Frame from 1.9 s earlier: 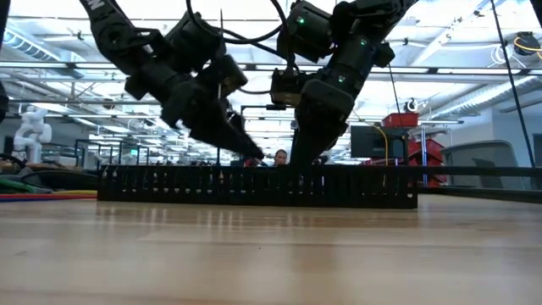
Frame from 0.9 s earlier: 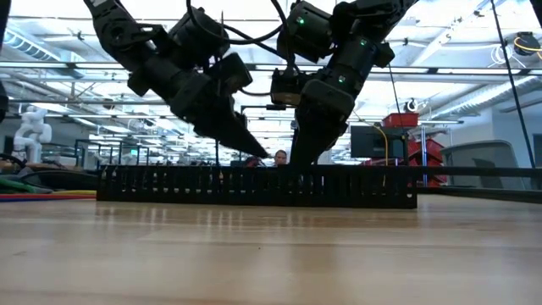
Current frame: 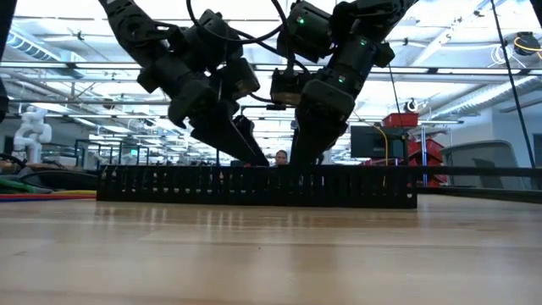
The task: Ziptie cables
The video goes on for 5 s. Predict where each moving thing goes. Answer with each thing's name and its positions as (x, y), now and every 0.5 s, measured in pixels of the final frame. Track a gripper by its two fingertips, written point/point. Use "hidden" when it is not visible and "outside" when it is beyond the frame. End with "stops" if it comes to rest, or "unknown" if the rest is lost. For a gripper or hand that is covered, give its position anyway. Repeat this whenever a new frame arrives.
long black duct cover: (423, 171) (423, 171) (423, 171) (423, 171) (422, 171) (422, 171) (421, 170) (417, 168) (415, 167) (413, 163) (412, 161)
black zip tie: (221, 100) (227, 100) (233, 101) (237, 102) (239, 103) (237, 102) (236, 102) (237, 103) stops
robot's left gripper: (266, 167)/(253, 162) (267, 168)/(260, 158) (272, 173)/(263, 167) (278, 178)/(271, 172) (268, 187)/(263, 182) (275, 179)/(271, 172) (267, 186)/(261, 180) (269, 184)/(263, 179) (270, 183)/(264, 179) (271, 181)/(267, 177) (273, 179)/(268, 176)
robot's right gripper: (288, 173)/(290, 177) (288, 173)/(290, 176) (289, 173)/(290, 177) (289, 173)/(290, 177) (289, 173)/(290, 177) (289, 173)/(290, 177) (288, 172)/(289, 176) (281, 169)/(283, 173) (282, 169)/(284, 173) (277, 166)/(279, 170) (273, 164)/(275, 168)

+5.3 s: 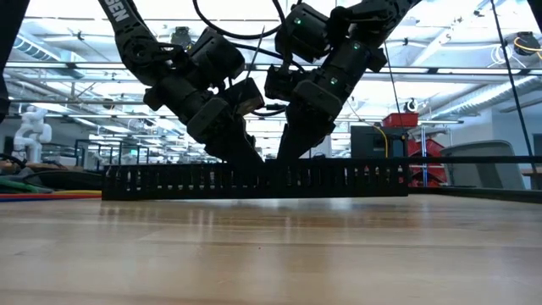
black slotted cable duct: (255, 180) (254, 179) (252, 178) (249, 184) (236, 180) (240, 184) stops
long black duct cover: (412, 161) (410, 159) (408, 158) (408, 169) (395, 161) (400, 169) stops
black zip tie: (240, 102) (246, 101) (219, 93) (200, 100) (187, 98) (202, 97) (205, 98) (206, 99) stops
multicolored cable bundle: (133, 189) (132, 189) (130, 189) (128, 191) stops
robot's left gripper: (272, 180)/(268, 176) (269, 184)/(268, 177) (256, 155)/(246, 150) (227, 147)/(219, 141) (222, 162)/(209, 158) (228, 159)/(218, 149) (230, 160)/(220, 151) (243, 179)/(230, 173) (250, 178)/(237, 176) (251, 183)/(244, 179) (253, 181)/(249, 175)
robot's right gripper: (273, 164)/(275, 168) (271, 163)/(273, 167) (272, 163)/(273, 166) (269, 175)/(271, 177) (256, 166)/(259, 168) (260, 170)/(262, 172) (261, 172)/(264, 173) stops

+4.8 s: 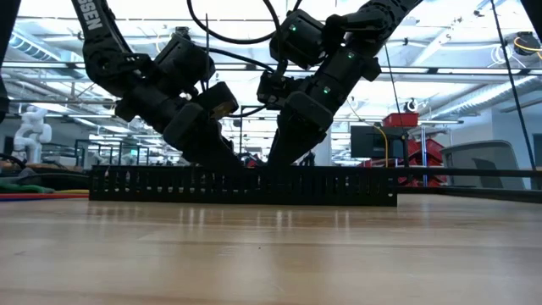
long black duct cover: (403, 171) (403, 171) (403, 171) (402, 169) (401, 167) (401, 167) (398, 164) (394, 167) (392, 171) stops
robot's left gripper: (254, 180)/(248, 175) (253, 181)/(249, 175) (256, 187)/(253, 182) (256, 186)/(253, 182) (257, 185)/(253, 180) (257, 185)/(254, 180) (256, 190)/(255, 180) (251, 156)/(242, 152) (205, 153)/(186, 147) (210, 170)/(205, 154) (222, 167)/(208, 156)
robot's right gripper: (264, 173)/(266, 175) (264, 173)/(266, 175) (264, 173)/(266, 175) (264, 173)/(266, 175) (256, 168)/(259, 170) (256, 168)/(259, 170) (255, 166)/(257, 168) (257, 180)/(259, 180) (249, 178)/(252, 179) stops

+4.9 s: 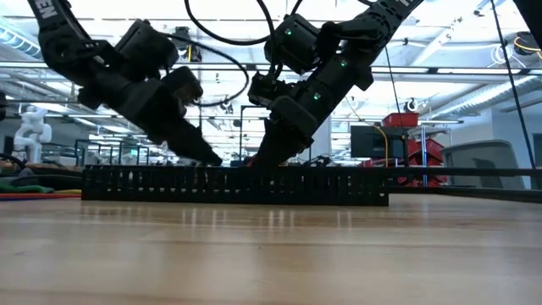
long black duct cover: (392, 171) (392, 171) (392, 171) (392, 171) (392, 171) (392, 171) (392, 171) (388, 171) (383, 171) (379, 171) (377, 170)
robot's left gripper: (222, 160)/(212, 146) (233, 174)/(219, 170) (235, 175)/(224, 174) (238, 174)/(228, 173) (241, 180)/(232, 178) (240, 181)/(232, 178) (238, 186)/(232, 183) (238, 185)/(232, 183) (238, 185)/(233, 182) (238, 184)/(233, 181) (236, 189)/(231, 182)
robot's right gripper: (249, 178)/(253, 179) (249, 179)/(253, 179) (249, 179)/(253, 179) (249, 179)/(253, 179) (249, 179)/(253, 179) (249, 179)/(253, 179) (249, 179)/(253, 179) (241, 173)/(245, 174) (233, 166)/(238, 168) (230, 169)/(235, 170) (230, 170)/(235, 171)

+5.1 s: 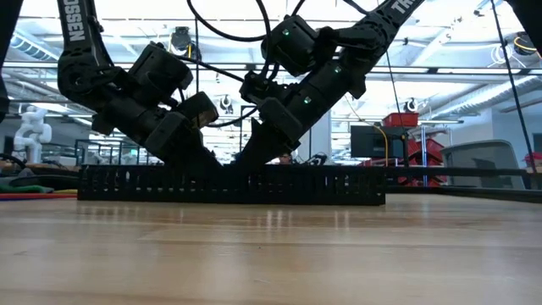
robot's left gripper: (237, 189)/(231, 181) (239, 152)/(231, 148) (212, 151)/(195, 146) (221, 173)/(200, 167) (225, 171)/(209, 167) (231, 183)/(221, 181) (231, 183)/(222, 182) (231, 183)/(223, 182) (231, 191)/(223, 192) (237, 175)/(230, 173) (229, 180)/(222, 177)
robot's right gripper: (229, 170)/(235, 171) (231, 172)/(237, 173) (240, 179)/(244, 178) (242, 182)/(247, 181) (242, 182)/(246, 181) (240, 181)/(244, 180) stops

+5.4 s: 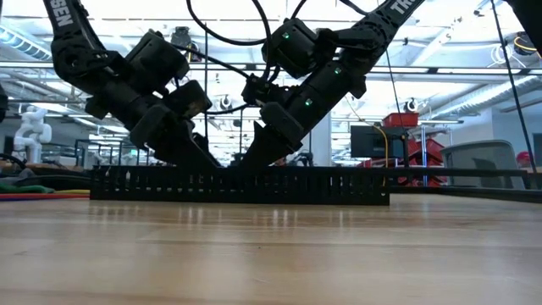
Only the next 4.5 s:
black slotted cable duct: (240, 186) (240, 184) (240, 183) (240, 182) (239, 184) (237, 185) (238, 185) (247, 185) (262, 185) (277, 186)
long black duct cover: (379, 171) (376, 170) (374, 168) (372, 167) (369, 170) (365, 171) (364, 171) (374, 171) (391, 172) (408, 172)
black zip tie: (206, 102) (207, 101) (208, 101) (209, 101) (205, 102) (204, 103) (207, 103) (216, 104) (230, 106) (244, 108)
multicolored cable bundle: (125, 191) (126, 191) (126, 191) (127, 191) (126, 191) (125, 191) (126, 191) (131, 192) (139, 192) (147, 192)
robot's left gripper: (227, 178)/(218, 175) (226, 178)/(220, 176) (225, 178)/(220, 177) (226, 177)/(221, 175) (225, 179)/(220, 177) (227, 178)/(219, 174) (203, 195)/(189, 197) (202, 149)/(187, 148) (218, 146)/(207, 146) (226, 172)/(217, 168)
robot's right gripper: (237, 178)/(243, 177) (238, 178)/(243, 177) (229, 170)/(236, 171) (224, 165)/(232, 167) (222, 169)/(230, 171) (222, 170)/(229, 170) (228, 177)/(233, 175) (243, 188)/(246, 185) (274, 201)/(274, 198) (277, 203)/(277, 199)

